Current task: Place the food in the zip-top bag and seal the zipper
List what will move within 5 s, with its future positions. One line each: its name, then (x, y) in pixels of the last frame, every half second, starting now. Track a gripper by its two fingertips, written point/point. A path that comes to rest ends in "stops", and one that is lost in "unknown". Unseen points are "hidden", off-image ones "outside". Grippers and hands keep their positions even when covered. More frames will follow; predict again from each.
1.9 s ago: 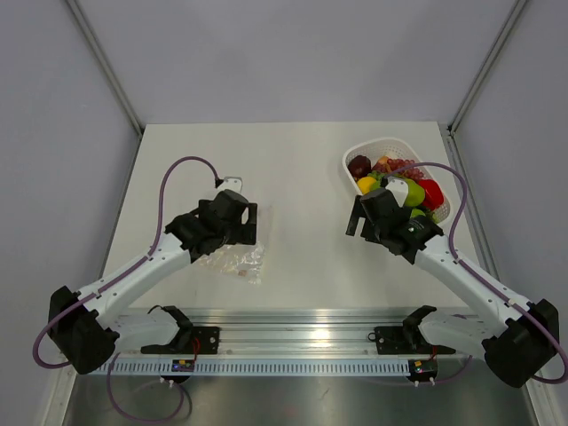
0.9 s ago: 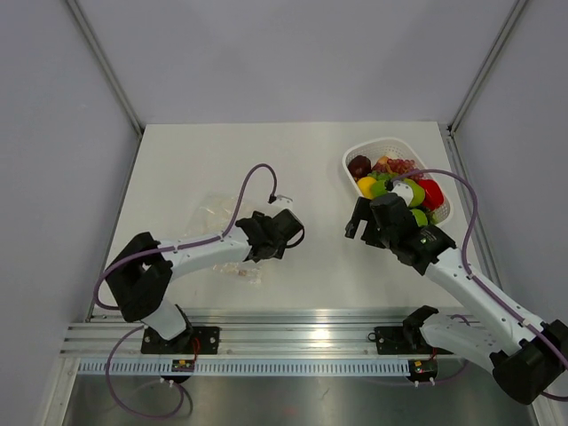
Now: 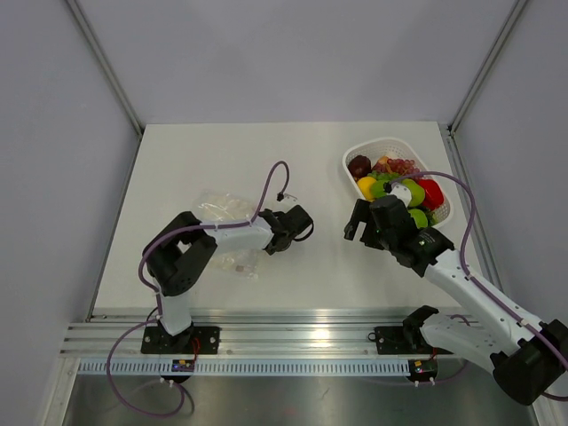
clear zip-top bag: (231, 234) (238, 231) (251, 230) (257, 228) (259, 229) (269, 221) (273, 219) (269, 223) (273, 218) (280, 218) (284, 218)
robot's left gripper: (257, 236)/(267, 239) (267, 231)/(267, 231) (286, 227)/(286, 227) (286, 227)/(286, 227) (287, 229)/(287, 229) (274, 218)/(274, 218) (259, 209)/(259, 209) (273, 219)/(273, 219) (285, 208)/(285, 208) (293, 210)/(293, 210) (297, 210)/(297, 210)
robot's right gripper: (347, 229)/(376, 236) (343, 230)/(371, 237) (305, 223)/(330, 231) (295, 217)/(316, 227) (291, 217)/(308, 227) (304, 216)/(304, 216) (313, 223)/(313, 223) (310, 205)/(333, 210) (395, 184)/(424, 199) (405, 189)/(431, 205) (400, 186)/(424, 202)

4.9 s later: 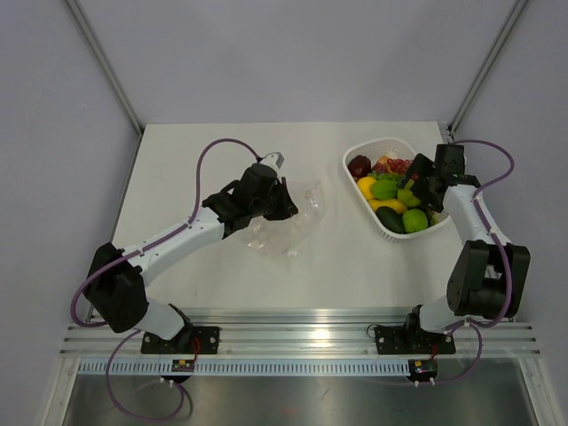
clear zip-top bag: (284, 218) (287, 218) (288, 218) (290, 217) (293, 216) (294, 220) (301, 216) stops
green pear: (411, 193) (410, 190) (409, 184) (385, 183) (341, 194) (317, 215) (293, 215) (287, 213) stops
robot's left gripper: (297, 210)/(297, 210) (300, 210)/(300, 210) (300, 210)/(300, 210) (302, 208)/(302, 208) (305, 206)/(305, 206) (307, 208)/(307, 208) (308, 204)/(308, 204) (302, 197)/(302, 197) stops
robot's right gripper: (400, 187)/(424, 203) (402, 186)/(420, 198) (406, 177)/(425, 190) (384, 177)/(403, 186) (327, 196)/(347, 201) (312, 202)/(337, 207) (335, 197)/(359, 201) (398, 200)/(427, 214) (400, 208)/(428, 222) (405, 210)/(429, 223) (406, 209)/(427, 220)

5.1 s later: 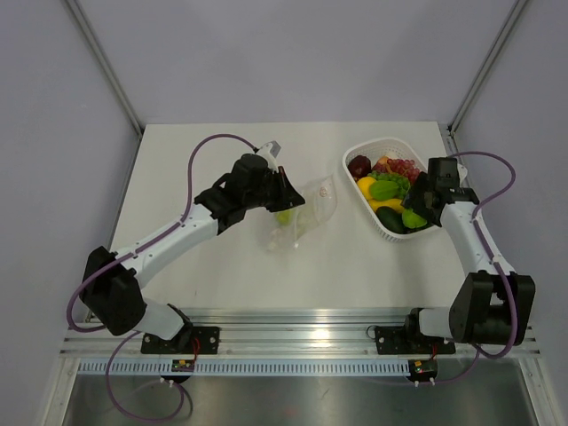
clear zip-top bag: (303, 211) (305, 211) (315, 215) stops
green pear: (286, 211) (288, 212) (298, 212) (300, 212) (301, 212) (301, 212) (299, 212) (298, 211) stops
round green lime: (414, 216) (416, 203) (413, 197) (374, 196) (347, 209) (331, 217) (321, 218) stops
dark green avocado: (390, 219) (390, 219) (390, 219) (390, 219) (390, 219) (390, 219) (390, 219) (391, 220) (395, 219) (402, 212) (405, 201)
robot's left gripper: (304, 200)/(304, 200) (309, 201)/(309, 201) (335, 204)/(335, 204) (337, 202)/(337, 202) (336, 203)/(336, 203) (333, 200)/(333, 200) (321, 197)/(321, 197) (320, 199)/(320, 199) (320, 199)/(320, 199) (320, 199)/(320, 199) (326, 199)/(326, 199)
robot's right gripper: (408, 206)/(428, 218) (411, 192)/(431, 204) (408, 188)/(429, 200) (360, 184)/(380, 191) (336, 190)/(360, 197) (357, 188)/(379, 194) (386, 206)/(412, 215) (381, 216)/(406, 224) (385, 216)/(405, 222) (395, 207)/(414, 214) (400, 190)/(419, 198)

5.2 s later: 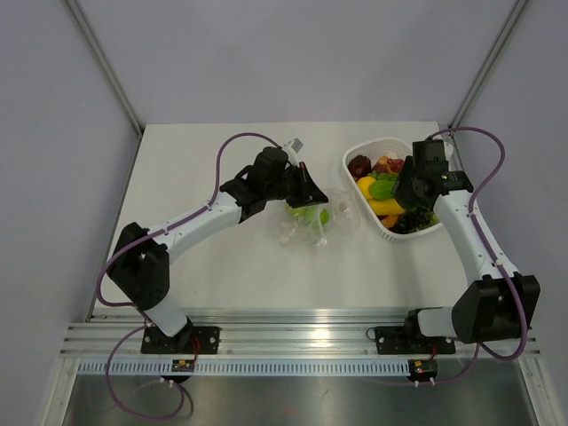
round green lime: (317, 216) (317, 216) (317, 216) (317, 216) (317, 216) (317, 216) (315, 219) (312, 220) (311, 221) stops
dark green avocado: (406, 197) (401, 208) (399, 217) (404, 204) (387, 195) (346, 207) (336, 210) (329, 219) (332, 227) (331, 230) (329, 231)
robot's right gripper: (399, 192)/(417, 199) (392, 209)/(410, 216) (390, 210)/(407, 217) (398, 196)/(415, 204) (382, 193)/(398, 200) (341, 206)/(356, 210) (330, 208)/(345, 212) (318, 215)/(337, 220) (329, 213)/(348, 217) (340, 230)/(366, 238) (346, 234)/(346, 234)

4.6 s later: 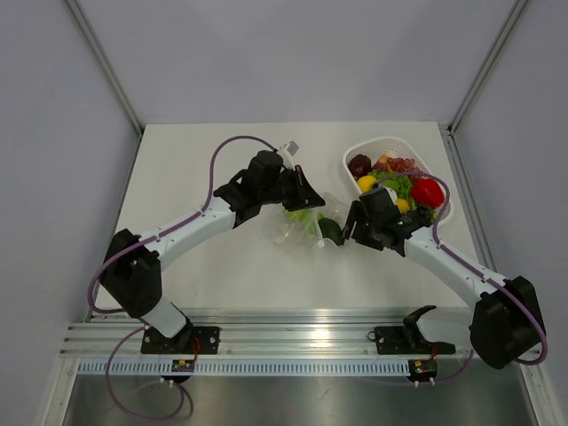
clear zip-top bag: (311, 221) (312, 221) (317, 223) (312, 220) (302, 213) stops
green pear: (296, 209) (295, 214) (317, 221) (317, 221) (298, 213) (298, 213) (299, 214) stops
round green lime: (311, 223) (311, 226) (321, 235) (314, 236) (297, 229) stops
dark green avocado: (330, 231) (328, 232) (315, 236) (296, 239) (279, 240) stops
green starfruit: (386, 188) (386, 188) hidden hidden hidden (384, 189) (384, 189) (384, 189) (388, 186) (374, 188) (335, 200)
robot's left gripper: (324, 202)/(324, 202) (320, 201)/(320, 201) (311, 199)/(311, 199) (297, 199)/(297, 199) (294, 195)/(294, 195) (292, 191)/(292, 191) (295, 192)/(295, 192) (295, 192)/(295, 192) (297, 193)/(297, 193) stops
robot's right gripper: (342, 234)/(363, 241) (346, 230)/(346, 230) (341, 208)/(341, 208) (345, 200)/(345, 200) (345, 190)/(367, 196) (384, 180)/(407, 197) (377, 178)/(396, 197) (380, 182)/(390, 192) (388, 185)/(394, 191) (387, 182)/(394, 188) (334, 202)/(342, 204)

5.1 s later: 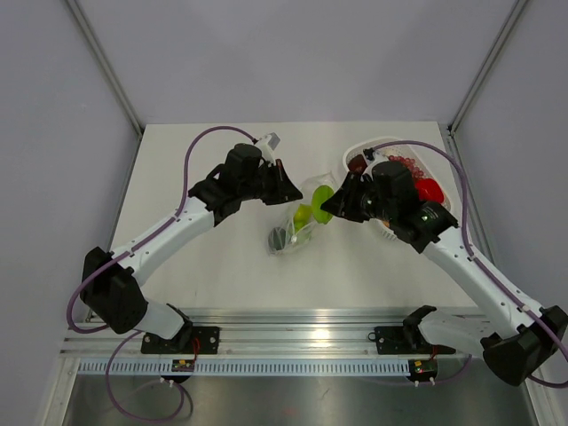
green starfruit: (323, 204) (313, 200) (311, 204) (310, 215) (309, 224) stops
robot's right gripper: (324, 206)/(332, 207) (315, 201)/(322, 203) (312, 204)/(320, 206) (311, 204)/(333, 210) (391, 181)/(413, 194) (401, 190)/(427, 203) (393, 191)/(413, 203) (395, 160)/(414, 167) (386, 164)/(400, 165) (393, 169)/(398, 169) (396, 165)/(396, 165)

